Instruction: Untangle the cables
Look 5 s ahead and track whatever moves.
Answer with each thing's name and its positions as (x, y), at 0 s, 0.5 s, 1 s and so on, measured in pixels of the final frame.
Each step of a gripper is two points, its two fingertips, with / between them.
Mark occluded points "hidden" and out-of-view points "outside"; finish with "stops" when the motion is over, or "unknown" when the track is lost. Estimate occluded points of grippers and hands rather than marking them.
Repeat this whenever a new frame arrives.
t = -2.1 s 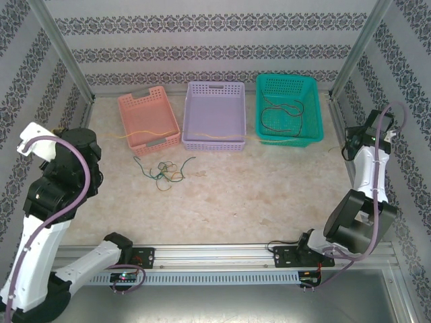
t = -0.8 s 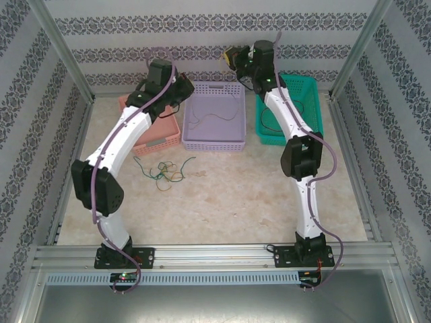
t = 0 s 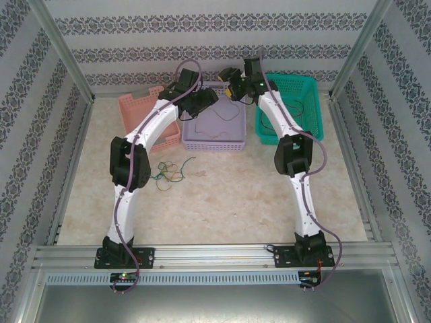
green cable: (150, 170) (150, 170) (150, 170) (152, 176) (157, 174) (163, 172) (187, 176) (148, 176) (146, 173) stops
green cable: (172, 171) (172, 171) (172, 171) (169, 178) (173, 177) (176, 176) (205, 181) (211, 182) stops
yellow cable: (167, 176) (167, 176) (167, 176) (162, 182) (170, 181) (178, 180) (201, 184) (207, 187) stops
robot's left gripper: (201, 108)/(214, 100) (156, 129)/(169, 118) (157, 171)/(164, 165) (161, 172)/(161, 171) (165, 172)/(165, 172) (169, 163)/(169, 163) (187, 171)/(193, 165) (135, 168)/(146, 155) (116, 185)/(125, 170) stops
robot's right gripper: (221, 77)/(226, 90) (215, 92)/(222, 98) (189, 168)/(197, 170) (180, 165)/(188, 169) (177, 174)/(184, 179) (187, 167)/(195, 174) (221, 166)/(222, 167) (212, 160)/(221, 160) (153, 180)/(162, 180) (152, 177)/(159, 183) (156, 179)/(158, 182)

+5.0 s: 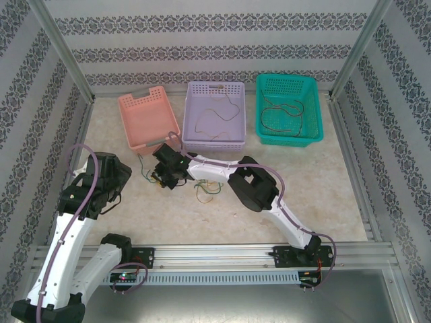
green cable: (145, 172) (157, 163) (169, 154) (170, 155) (171, 155) (183, 151) (203, 145) (222, 140) (239, 136) (244, 133) (240, 136)
robot's left gripper: (115, 185)/(124, 171) (128, 175)/(138, 161) (144, 157)/(150, 142) (151, 165)/(156, 151) (155, 160)/(157, 153) (158, 155)/(158, 155) (190, 151)/(190, 151) (217, 177)/(217, 177) (240, 175)/(240, 175) (221, 168)/(233, 168) (200, 116)/(211, 109)
robot's right gripper: (156, 179)/(158, 181) (174, 158)/(174, 158) (190, 152)/(190, 152) (190, 152)/(191, 152) (190, 153)/(190, 153) (193, 152)/(193, 152) (235, 125)/(235, 126) (243, 120)/(243, 121) (245, 111)/(245, 111) (254, 89)/(254, 89) (224, 105)/(224, 105)

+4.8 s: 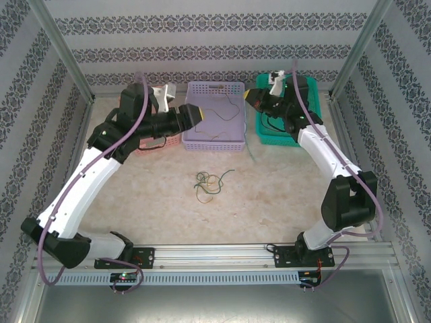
green cable: (246, 131) (230, 143) (230, 148) (229, 147) (219, 153) (217, 145) (215, 137) (213, 131) (213, 132) (213, 139) (194, 133)
robot's left gripper: (193, 122)/(204, 117) (195, 111)/(206, 105) (193, 119)/(204, 115) (197, 121)/(200, 120) (190, 107)/(191, 107) (186, 106)/(189, 104) (189, 128)/(197, 124) (200, 129)/(209, 125) (196, 126)/(205, 119) (207, 132)/(210, 130) (185, 119)/(185, 119)
robot's right gripper: (244, 95)/(244, 96) (215, 115)/(215, 115) (215, 120)/(215, 120) (212, 121)/(212, 120) (200, 134)/(200, 134) (199, 132)/(199, 132) (203, 116)/(204, 116) (199, 109)/(199, 109) (200, 115)/(200, 115) (200, 113)/(200, 113) (206, 107)/(214, 113)

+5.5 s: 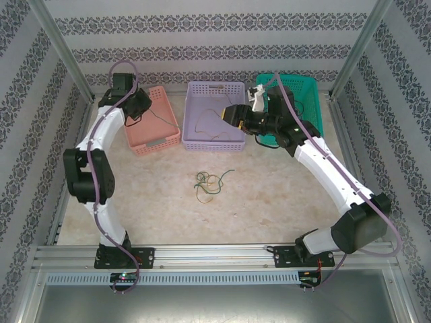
green cable: (211, 182) (211, 182) (211, 182) (211, 182) (211, 182) (209, 176) (215, 167) (216, 167) (262, 164) (266, 172) (245, 173)
yellow cable: (207, 187) (207, 187) (207, 187) (207, 187) (207, 188) (209, 182) (220, 171) (217, 172) (261, 169) (265, 176) (248, 175)
robot's left gripper: (147, 105)/(147, 105) (141, 118)/(151, 110) (144, 125)/(154, 115) (187, 183)/(196, 170) (200, 176)/(201, 174) (198, 165)/(198, 165) (206, 155)/(206, 155) (210, 155)/(210, 155) (178, 148)/(178, 148) (157, 149)/(157, 149) (195, 169)/(204, 156)
robot's right gripper: (222, 116)/(230, 121) (224, 122)/(232, 127) (232, 146)/(241, 150) (234, 175)/(244, 180) (229, 176)/(237, 183) (229, 172)/(238, 180) (225, 157)/(233, 166) (219, 159)/(224, 164) (264, 155)/(265, 155) (269, 164)/(269, 164) (236, 150)/(236, 150)

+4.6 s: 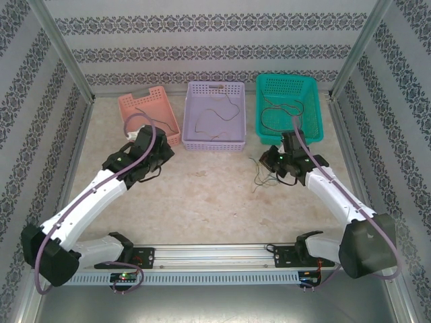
green cable: (264, 174) (240, 173) (215, 172) (218, 173) (220, 174) (223, 174) (210, 168) (176, 162) (192, 149) (204, 141) (209, 144)
yellow cable: (263, 178) (244, 175) (226, 171) (229, 177) (232, 184) (235, 190) (246, 180) (257, 176) (229, 178) (230, 182) (230, 182)
robot's left gripper: (166, 150)/(166, 149) (195, 168)/(204, 154) (201, 193)/(206, 173) (201, 195)/(206, 176) (197, 189)/(203, 178) (207, 180)/(207, 179) (186, 172)/(186, 172) (139, 164)/(139, 164) (171, 148)/(171, 148) (189, 138)/(190, 138) (193, 140)/(194, 140)
robot's right gripper: (261, 161)/(262, 161) (233, 150)/(234, 150) (230, 154)/(230, 154) (242, 182)/(242, 183) (241, 178)/(241, 179) (241, 177)/(241, 177) (255, 168)/(255, 168) (275, 162)/(275, 162) (236, 149)/(247, 155) (211, 155)/(220, 154) (219, 160)/(219, 160)

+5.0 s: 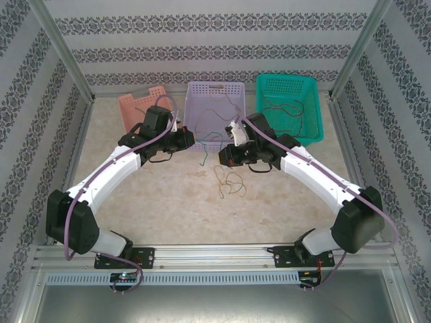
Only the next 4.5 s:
green cable: (209, 144) (215, 136) (212, 132) (211, 131) (210, 129) (205, 129) (199, 130) (191, 132) (183, 134) (174, 137)
robot's left gripper: (193, 140)/(194, 140) (186, 144)/(194, 136) (197, 154)/(205, 144) (205, 155)/(210, 147) (206, 149)/(206, 149) (174, 153)/(174, 153) (147, 138)/(147, 138) (127, 123)/(127, 123) (114, 115)/(114, 115) (116, 107)/(116, 107)
robot's right gripper: (219, 160)/(219, 160) (219, 152)/(219, 152) (213, 146)/(214, 146) (212, 145)/(212, 145) (212, 145)/(212, 145) (244, 136)/(245, 136) (257, 140)/(257, 140) (255, 143)/(255, 142) (244, 151)/(244, 151) (234, 168)/(234, 167)

